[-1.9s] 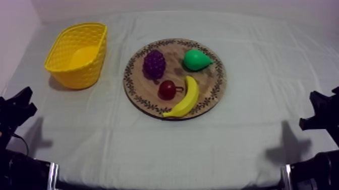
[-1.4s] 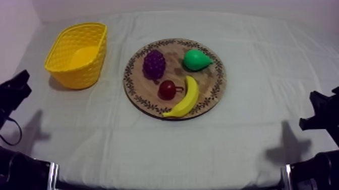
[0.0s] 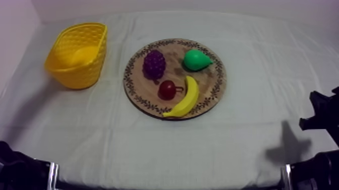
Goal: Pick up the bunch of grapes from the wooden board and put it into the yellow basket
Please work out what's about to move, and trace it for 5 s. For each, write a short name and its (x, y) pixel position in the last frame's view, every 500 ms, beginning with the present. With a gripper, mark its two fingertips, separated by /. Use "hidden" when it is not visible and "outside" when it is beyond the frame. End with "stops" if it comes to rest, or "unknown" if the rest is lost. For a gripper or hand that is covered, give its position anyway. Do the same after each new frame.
robot's left gripper: outside outside (130, 18)/(130, 18) (132, 32)/(132, 32) (129, 27)/(153, 28) (127, 30)/(163, 31) (139, 49)/(171, 51) (140, 61)/(172, 60) (141, 66)/(173, 66) (144, 66)/(167, 65) (146, 64)/(168, 63)

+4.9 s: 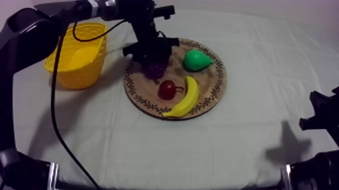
purple bunch of grapes: (155, 64) (155, 50) (112, 40) (63, 37) (59, 37) (76, 47) (87, 52) (85, 55) (84, 57) stops
robot's left gripper: (145, 66)/(167, 65) (145, 49)/(169, 49) (105, 37)/(130, 34) (52, 37)/(72, 30) (54, 38)/(73, 32) (70, 48)/(89, 44) (65, 46)/(92, 41) (61, 43)/(85, 40) (48, 46)/(62, 43) (43, 80)/(45, 80) (41, 97)/(41, 97)

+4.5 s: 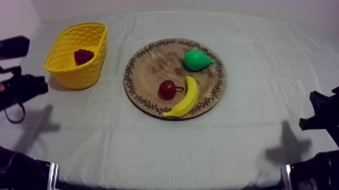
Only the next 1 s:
robot's left gripper: (43, 80)/(45, 80) (41, 97)/(41, 97) (38, 98)/(38, 98)

